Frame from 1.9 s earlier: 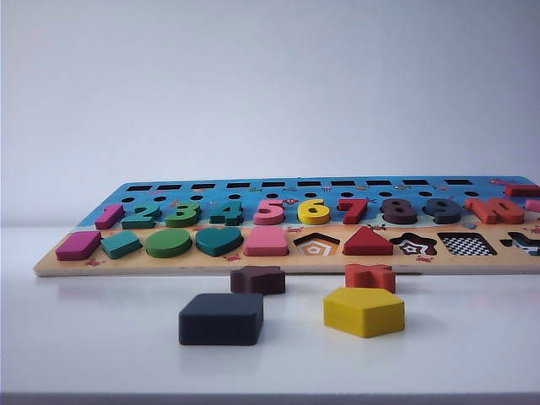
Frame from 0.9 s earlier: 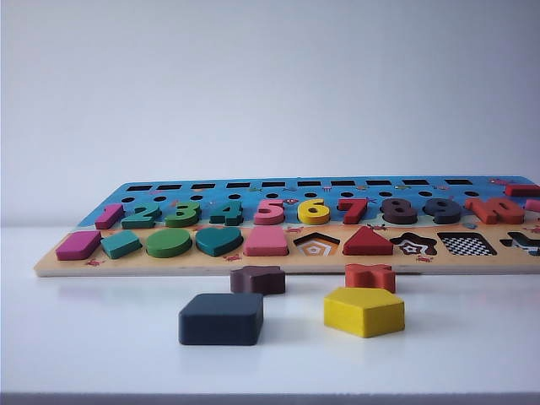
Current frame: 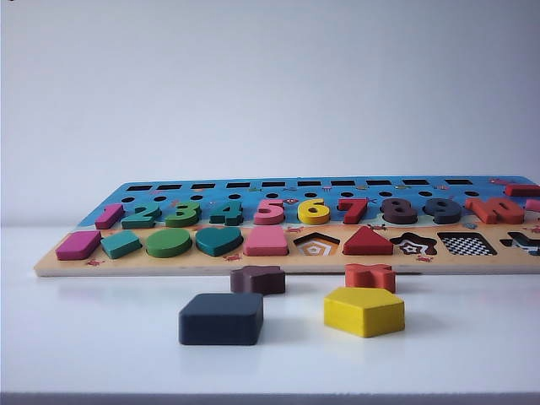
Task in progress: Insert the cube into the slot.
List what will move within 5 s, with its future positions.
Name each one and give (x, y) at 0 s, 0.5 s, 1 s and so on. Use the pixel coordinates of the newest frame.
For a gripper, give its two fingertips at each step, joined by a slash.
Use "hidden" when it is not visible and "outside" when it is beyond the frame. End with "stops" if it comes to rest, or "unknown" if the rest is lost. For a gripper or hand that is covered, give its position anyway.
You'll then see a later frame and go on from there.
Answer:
robot's left gripper: (27, 1)/(27, 1) outside outside stops
robot's right gripper: outside outside outside outside (331, 11)/(343, 81) (289, 143)/(308, 163) (218, 233)/(242, 227) (187, 288)/(223, 266) (184, 329)/(222, 295) (181, 321)/(219, 287) (192, 327)/(228, 291)

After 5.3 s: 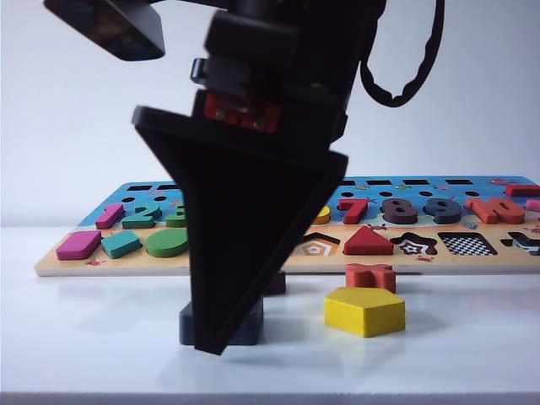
dark blue square block: (222, 318) (222, 318) (217, 321) (254, 205) (343, 52) (426, 112) (442, 174) (476, 209) (469, 223) (467, 230) (468, 230)
robot's right gripper: (195, 353)/(229, 312) (197, 350)/(226, 316) (202, 342)/(221, 319) (202, 225)/(230, 220) (310, 50)/(349, 62) (421, 120)/(462, 123) (415, 170)/(457, 174) (453, 206)/(496, 209) (446, 225)/(488, 227) (444, 231)/(484, 232) (445, 232)/(485, 232)

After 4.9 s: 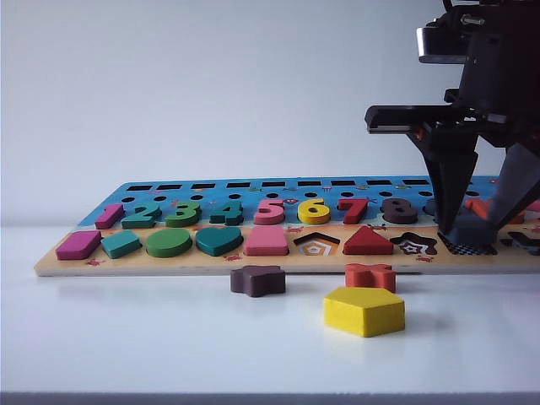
dark blue square block: (468, 230) (466, 232) (467, 235) (469, 237) stops
robot's left gripper: outside outside outside outside outside (120, 5)/(120, 5) stops
robot's right gripper: (445, 232)/(485, 232) (444, 233)/(484, 234) (445, 237)/(485, 238) (445, 237)/(485, 238) (451, 243)/(492, 244) (446, 240)/(486, 241) (447, 240)/(487, 241) (447, 240)/(487, 241) (441, 238)/(497, 239) (428, 188)/(484, 194) (438, 66)/(486, 76)

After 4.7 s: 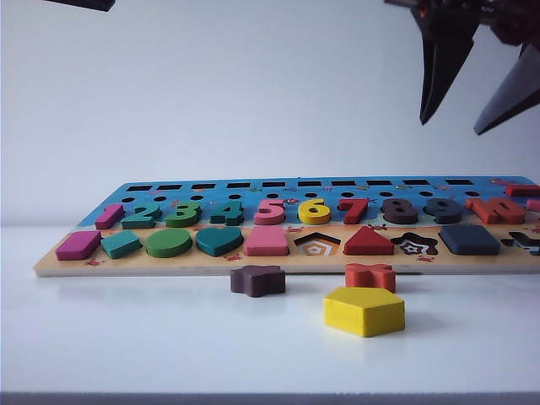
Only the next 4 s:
robot's left gripper: (122, 6)/(122, 6) (122, 6)/(122, 6) outside outside outside outside outside outside outside
robot's right gripper: (423, 126)/(476, 137) (438, 62)/(482, 78) (483, 45)/(522, 69) outside outside outside outside outside outside

